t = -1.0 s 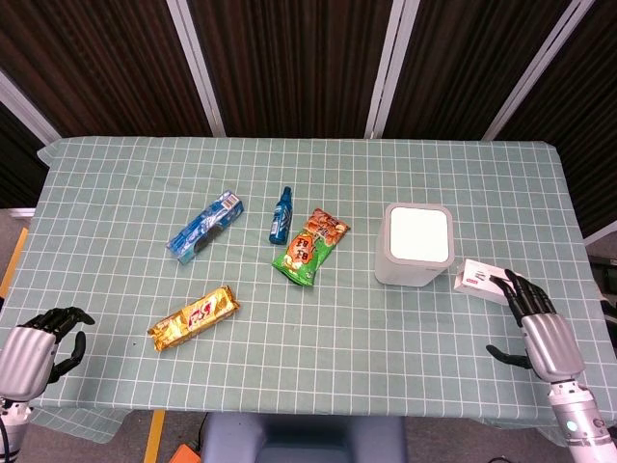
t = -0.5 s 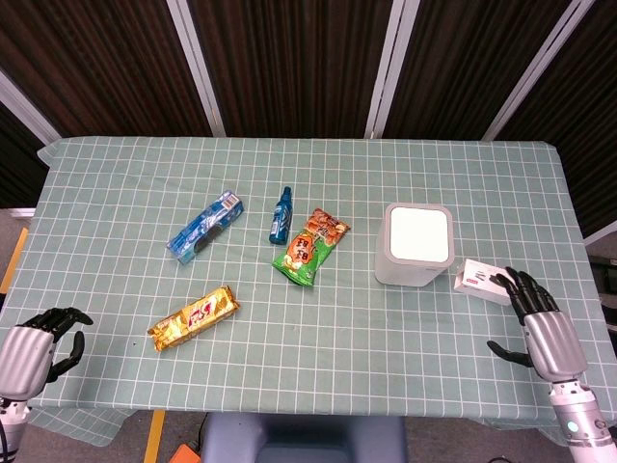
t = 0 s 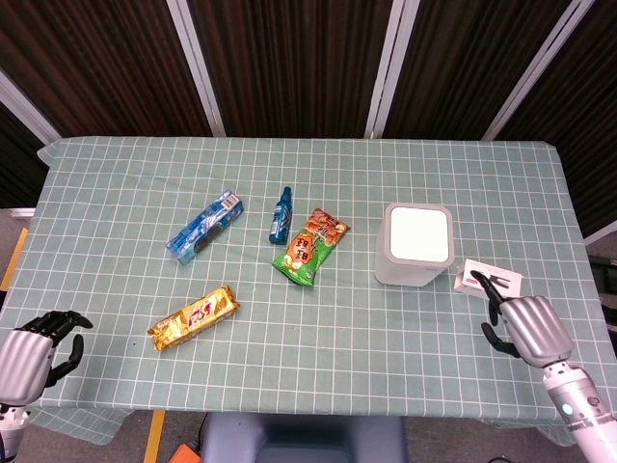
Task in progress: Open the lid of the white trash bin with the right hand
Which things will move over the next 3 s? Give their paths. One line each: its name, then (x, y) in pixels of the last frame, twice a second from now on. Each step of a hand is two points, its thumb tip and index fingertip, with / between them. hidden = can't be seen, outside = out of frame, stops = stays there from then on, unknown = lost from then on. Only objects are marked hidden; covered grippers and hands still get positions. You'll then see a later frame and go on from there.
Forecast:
white trash bin lid: (419, 234) (419, 234) (419, 234) (419, 235) (422, 231) (424, 213) (424, 204)
right hand: (483, 324)/(472, 272) (457, 308)/(443, 258) (445, 303)/(429, 255) (443, 303)/(426, 253) (441, 297)/(429, 244) (472, 301)/(480, 238) (496, 320)/(515, 253)

